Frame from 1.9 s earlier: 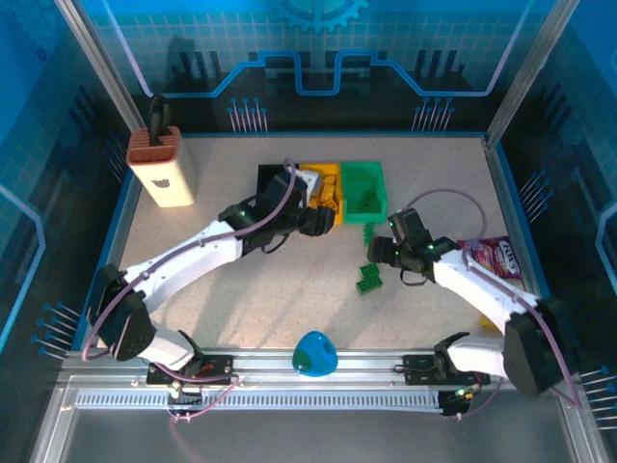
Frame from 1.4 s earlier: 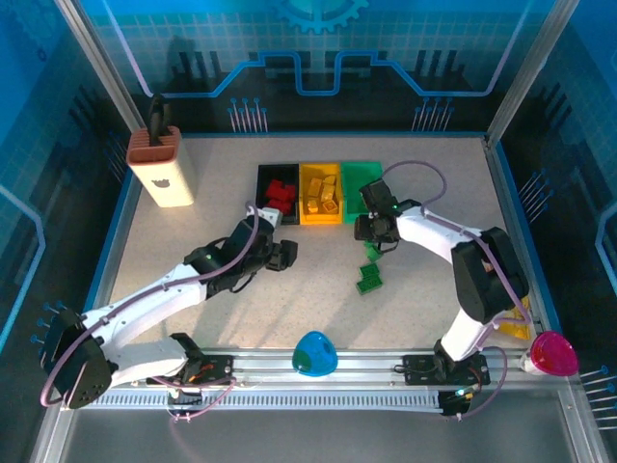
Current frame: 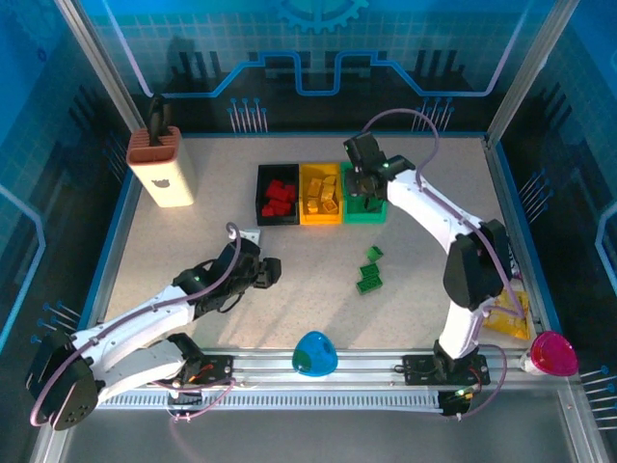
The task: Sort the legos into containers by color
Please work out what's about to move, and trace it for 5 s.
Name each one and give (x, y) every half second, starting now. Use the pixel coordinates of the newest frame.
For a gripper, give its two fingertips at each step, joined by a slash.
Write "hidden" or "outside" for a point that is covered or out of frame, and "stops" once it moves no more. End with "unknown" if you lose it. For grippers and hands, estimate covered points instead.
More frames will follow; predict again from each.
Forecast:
small green lego brick: (374, 254) (374, 254) (374, 254) (374, 254) hidden hidden hidden hidden hidden (368, 188) (368, 188)
left gripper: (240, 265)/(274, 269) (244, 266)/(278, 272) (248, 267)/(281, 274) (252, 268)/(285, 277) (253, 268)/(287, 277) (255, 268)/(288, 277) (255, 269)/(288, 278) (256, 269)/(289, 278) (273, 264)/(304, 276) (332, 255)/(355, 272) (347, 258)/(366, 276)
right gripper: (355, 191)/(368, 191) (358, 210)/(374, 210) (361, 229)/(379, 229) (364, 248)/(385, 248) (366, 252)/(382, 251) (365, 247)/(381, 245) (362, 227)/(380, 227) (359, 207)/(380, 208) (358, 203)/(387, 206) (384, 217)/(418, 229) (392, 229)/(427, 241)

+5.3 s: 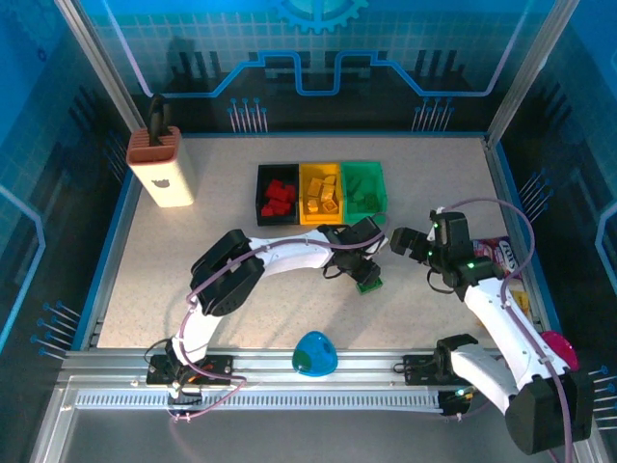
long green lego brick: (369, 285) (367, 277) (365, 270) (364, 264) stops
left gripper: (357, 260)/(373, 279) (360, 258)/(370, 272) (358, 252)/(366, 264) (352, 244)/(361, 257) (350, 231)/(360, 243) (351, 212)/(362, 223) (352, 194)/(364, 204) (329, 203)/(348, 212) (307, 211)/(332, 220) (284, 220)/(316, 229) (257, 236)/(291, 241)
right gripper: (397, 236)/(433, 249) (397, 239)/(433, 251) (397, 240)/(433, 253) (398, 241)/(433, 253) (398, 244)/(433, 257) (397, 250)/(431, 262) (396, 256)/(429, 267) (384, 258)/(415, 267) (372, 260)/(401, 267) (361, 262)/(388, 267) (352, 262)/(375, 265)

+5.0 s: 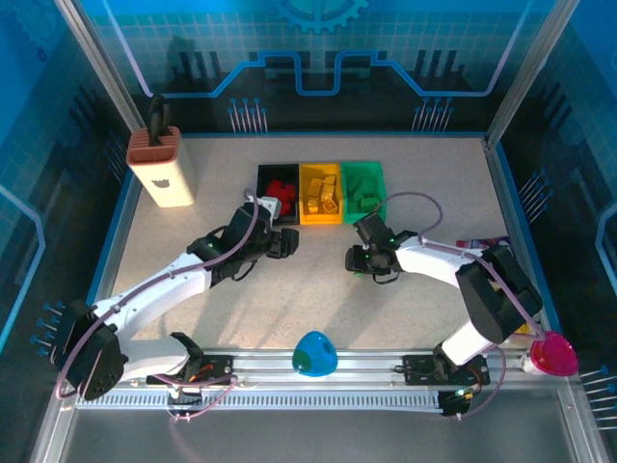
long green lego brick: (362, 263) hidden (364, 177) (364, 184) (363, 190) stops
left gripper: (257, 236)/(291, 241) (237, 258)/(273, 260) (221, 272)/(259, 273) (209, 276)/(249, 279) (199, 269)/(243, 270) (190, 254)/(239, 251) (185, 239)/(235, 238) (183, 245)/(233, 244) (180, 258)/(231, 256) (182, 255)/(233, 253) (180, 251)/(231, 247)
right gripper: (352, 262)/(375, 265) (350, 240)/(364, 242) (356, 195)/(369, 196) (358, 173)/(378, 174) (360, 172)/(390, 174) (370, 175)/(410, 177) (394, 213)/(443, 210) (407, 242)/(460, 239) (413, 260)/(466, 259) (415, 256)/(468, 257) (415, 251)/(466, 253)

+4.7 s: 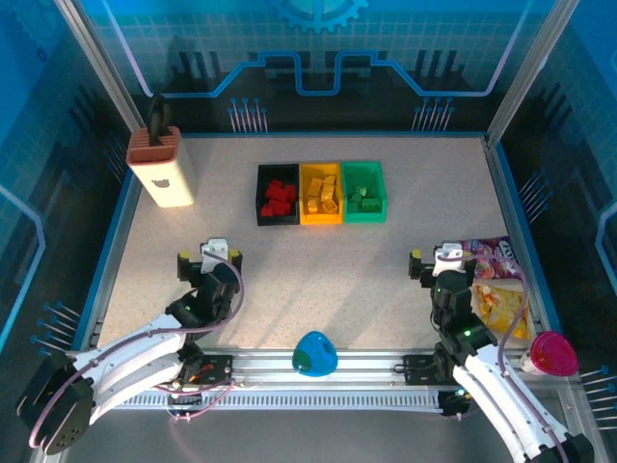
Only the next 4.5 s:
left gripper: (183, 254)/(234, 252) (178, 250)/(229, 243) (177, 247)/(228, 239) (176, 243)/(226, 235) (178, 239)/(227, 230) (177, 235)/(225, 226) (182, 229)/(230, 223) (188, 222)/(236, 220) (183, 219)/(231, 214) (187, 221)/(234, 218)
right gripper: (415, 254)/(469, 257) (415, 249)/(464, 250) (413, 245)/(463, 247) (412, 242)/(461, 243) (411, 238)/(459, 239) (406, 234)/(454, 234) (396, 233)/(443, 227) (392, 225)/(438, 217) (399, 219)/(446, 216) (396, 218)/(443, 214)

